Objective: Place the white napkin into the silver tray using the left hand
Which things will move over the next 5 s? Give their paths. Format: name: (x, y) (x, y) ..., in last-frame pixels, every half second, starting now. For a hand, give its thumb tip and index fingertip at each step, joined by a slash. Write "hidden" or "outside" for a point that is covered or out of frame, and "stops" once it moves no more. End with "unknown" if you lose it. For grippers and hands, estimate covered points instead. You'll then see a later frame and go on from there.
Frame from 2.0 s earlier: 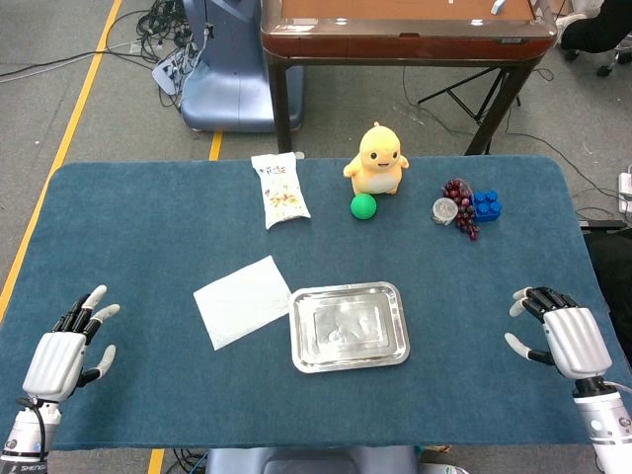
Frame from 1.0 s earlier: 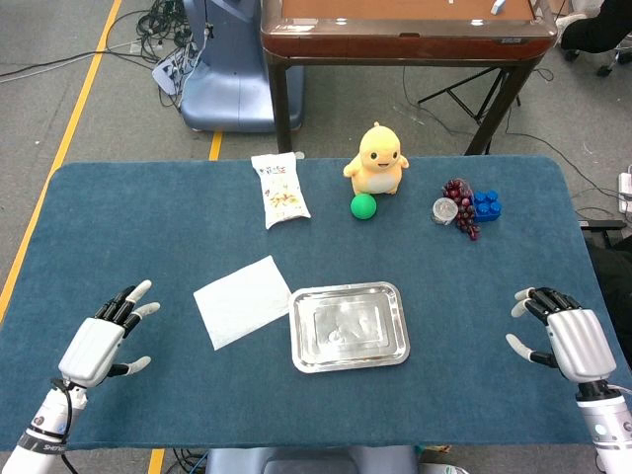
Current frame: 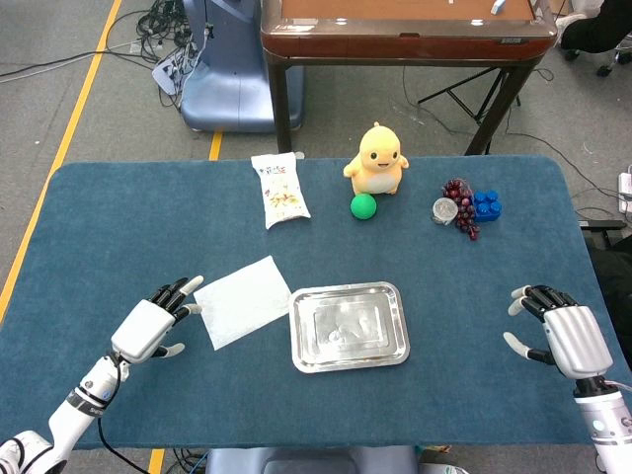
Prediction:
left robot hand: (184, 346)/(200, 310) (189, 342)/(204, 311) (194, 337)/(204, 316) (196, 337)/(203, 320) (197, 338)/(203, 321) (199, 336)/(206, 320) (202, 336)/(209, 319) (205, 337)/(212, 320) (208, 338)/(215, 318) (210, 338)/(218, 319) (214, 337)/(220, 321)

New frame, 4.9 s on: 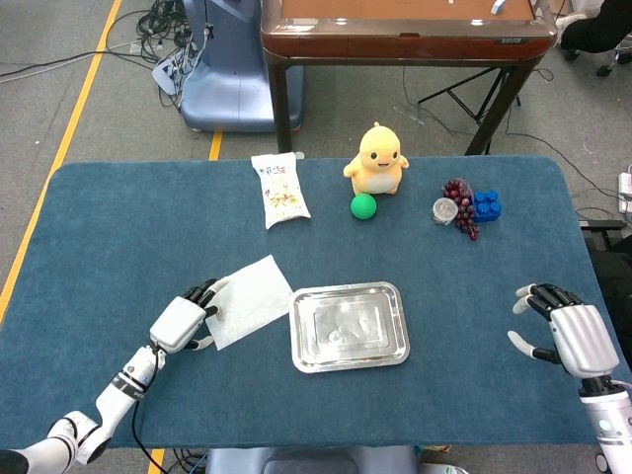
white napkin: (245, 301) (247, 299) (247, 299) (245, 301) (243, 303) (238, 301) (235, 297) (244, 307) (250, 309) (253, 309) (255, 311)
left robot hand: (213, 338)/(220, 320) (215, 333)/(221, 323) (214, 332)/(220, 323) (213, 334)/(217, 327) (212, 334)/(214, 328) (206, 325)/(207, 318) (196, 318)/(196, 311) (209, 333)/(210, 326) (221, 338)/(221, 332) (226, 337)/(227, 333) (227, 338)/(230, 334)

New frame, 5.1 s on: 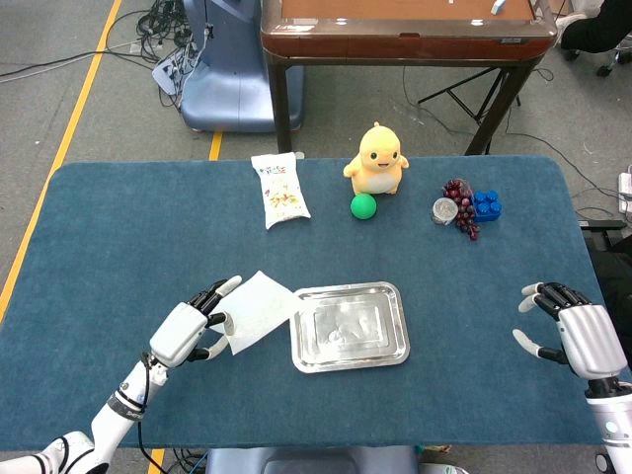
white napkin: (255, 311) (266, 326) (278, 343) (289, 339) (303, 332) (315, 325) (314, 331) (314, 341) (317, 333) (322, 333) (330, 331)
left robot hand: (227, 338)/(230, 334) (232, 348)/(235, 344) (244, 361)/(248, 358) (257, 356)/(260, 353) (268, 352)/(271, 349) (278, 350)/(280, 348) (276, 355)/(279, 354) (278, 364)/(280, 362) (277, 355)/(284, 348) (281, 354)/(294, 337) (289, 352)/(302, 333)
right robot hand: (515, 331)/(520, 311) (515, 331)/(521, 310) (518, 330)/(525, 309) (524, 328)/(531, 307) (543, 327)/(553, 305) (558, 329)/(569, 307) (561, 329)/(572, 306) (560, 329)/(572, 306) (562, 328)/(574, 306) stops

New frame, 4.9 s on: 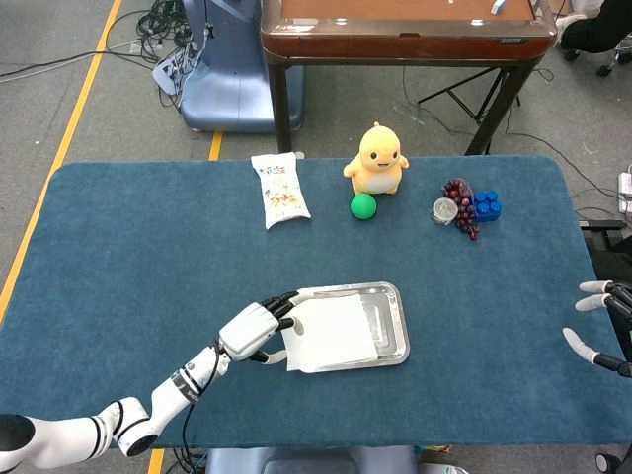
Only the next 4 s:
white napkin: (329, 332) (337, 330) (344, 328) stops
left robot hand: (287, 353)/(300, 334) (294, 350)/(308, 331) (300, 349)/(317, 329) (305, 347)/(325, 326) (304, 344)/(331, 317) (294, 339)/(323, 308) (258, 323)/(285, 281) (207, 319)/(223, 265) (163, 327)/(165, 267)
right robot hand: (565, 330)/(577, 307) (567, 330)/(580, 308) (569, 330)/(582, 308) (573, 329)/(585, 306) (575, 328)/(588, 306) (574, 328)/(587, 306) (568, 328)/(580, 306) (556, 329)/(567, 307) (544, 330)/(553, 308)

